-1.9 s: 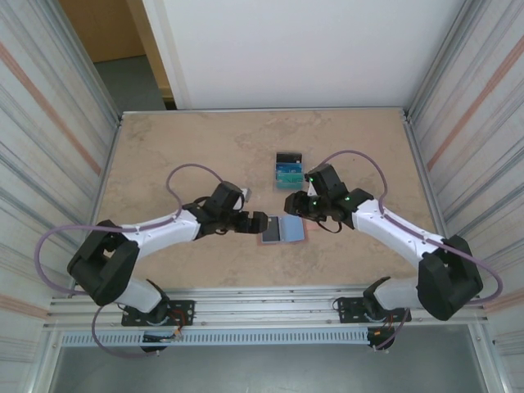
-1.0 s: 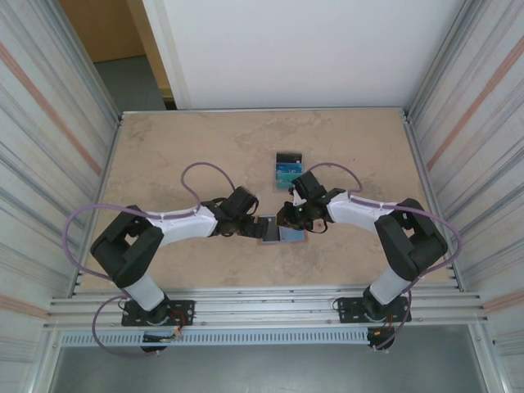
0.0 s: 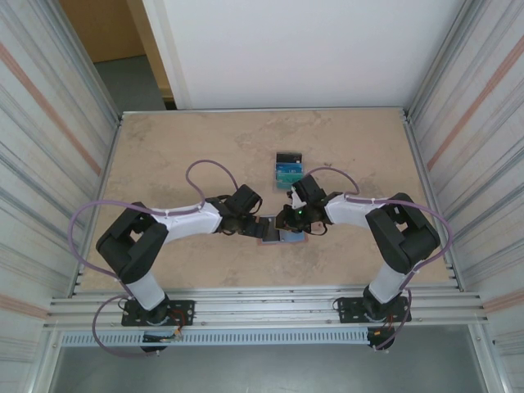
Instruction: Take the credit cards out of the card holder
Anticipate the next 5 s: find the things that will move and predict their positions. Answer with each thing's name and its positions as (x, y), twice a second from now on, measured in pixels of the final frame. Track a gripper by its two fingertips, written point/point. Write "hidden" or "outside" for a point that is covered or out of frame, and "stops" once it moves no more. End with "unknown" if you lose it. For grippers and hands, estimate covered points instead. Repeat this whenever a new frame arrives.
black credit card: (271, 229) (270, 229) (270, 228) (272, 228) (275, 228) (276, 228) (276, 227) (279, 226) stops
robot's left gripper: (237, 223)/(263, 228) (238, 224)/(264, 229) (238, 223)/(264, 229) (238, 223)/(264, 229) (238, 223)/(264, 228) (238, 222)/(264, 228) (241, 219)/(267, 226) (242, 219)/(268, 226) (243, 218)/(269, 225) stops
robot's right gripper: (277, 227)/(280, 228) (277, 227)/(279, 228) (278, 225)/(278, 225) (280, 225)/(280, 225) (284, 225)/(284, 225) (285, 225)/(285, 225) (285, 225)/(285, 225) (288, 223)/(288, 223) (290, 223)/(290, 223) (288, 219)/(291, 221) (286, 219)/(289, 221)

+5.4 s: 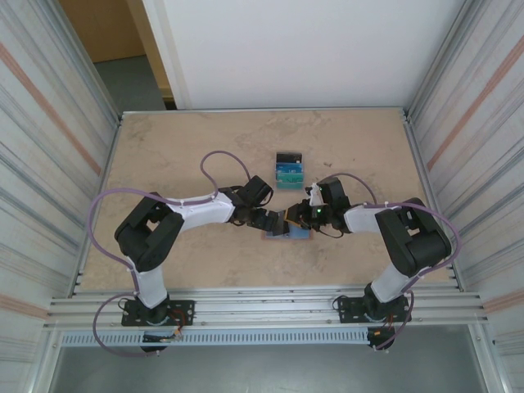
black credit card: (280, 223) (287, 221) (294, 218) (300, 213) (305, 201) (303, 196) (297, 191) (285, 185) (278, 179) (275, 178) (272, 177)
robot's left gripper: (246, 216)/(272, 223) (246, 216)/(272, 223) (246, 216)/(272, 223) (242, 211)/(269, 218) (228, 198)/(255, 200) (237, 186)/(258, 182) (247, 184)/(261, 178) (264, 183)/(272, 178) (273, 185)/(278, 182) (274, 180)/(275, 180) (274, 179)/(274, 179)
robot's right gripper: (284, 218)/(287, 220) (287, 218)/(287, 219) (298, 215)/(298, 215) (307, 210)/(307, 210) (312, 198)/(313, 198) (309, 194)/(310, 194) (305, 189)/(305, 189) (294, 180)/(294, 180) (286, 178)/(286, 178) stops

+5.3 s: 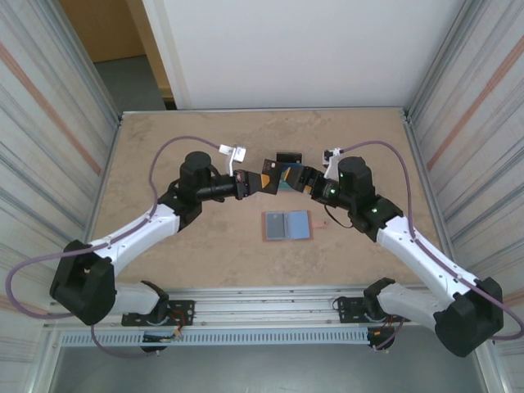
black credit card: (270, 177) (273, 165) (276, 152) (279, 140) (284, 147) (286, 153) (287, 156) (289, 159) stops
robot's left gripper: (269, 179)/(269, 179) (257, 167)/(257, 167) (263, 151)/(263, 151) (276, 142)/(276, 142) (281, 141)/(281, 141) (285, 154)/(285, 154) (284, 154)/(284, 154) (289, 160)/(289, 160) (285, 162)/(285, 162) (284, 162)/(284, 164) (283, 158)/(284, 164)
robot's right gripper: (286, 175)/(302, 183) (296, 177)/(318, 188) (304, 180)/(330, 191) (310, 181)/(337, 192) (315, 183)/(342, 194) (313, 180)/(341, 191) (313, 180)/(341, 191) (315, 180)/(343, 191) stops

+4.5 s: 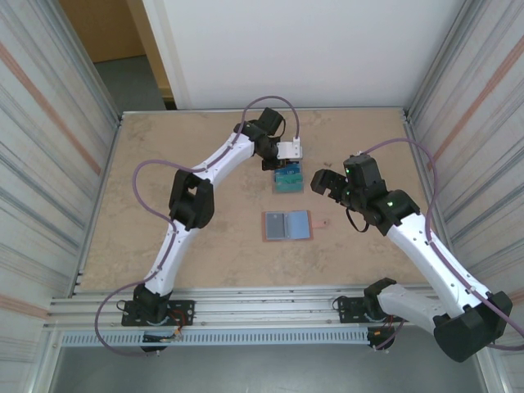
robot's left gripper: (284, 162)/(284, 164) (283, 158)/(284, 164) (283, 144)/(286, 154) (258, 147)/(270, 166) (226, 175)/(250, 192) (202, 196)/(230, 203) (194, 202)/(223, 203) (193, 203)/(222, 204) (193, 203)/(222, 203) (194, 200)/(223, 201) (198, 196)/(227, 198)
robot's right gripper: (318, 181)/(346, 193) (318, 182)/(345, 193) (318, 184)/(342, 194) (299, 201)/(321, 205) (282, 222)/(303, 221) (274, 236)/(292, 233) (268, 238)/(285, 234) (268, 232)/(284, 228) (269, 232)/(282, 230) (277, 227)/(287, 225) (291, 224)/(300, 223)

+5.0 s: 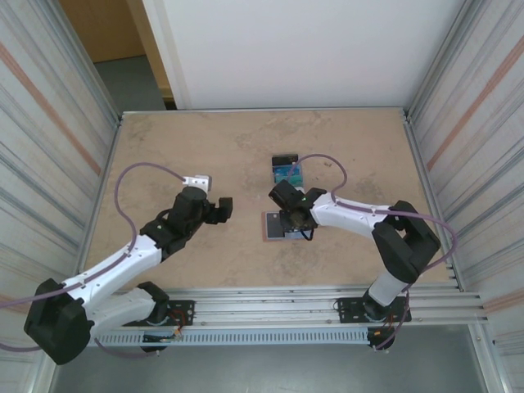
robot's left gripper: (197, 196)/(227, 198) (212, 201)/(240, 207) (226, 210)/(253, 218) (237, 215)/(263, 222) (242, 216)/(267, 224) stops
robot's right gripper: (290, 224)/(300, 223) (306, 230)/(316, 229) (313, 212)/(322, 213) (292, 219)/(298, 221) (286, 220)/(292, 221) (285, 220)/(290, 221) (286, 223)/(289, 224) (286, 223)/(288, 224) (286, 223)/(286, 223) (287, 222)/(287, 222) (291, 222)/(293, 223)

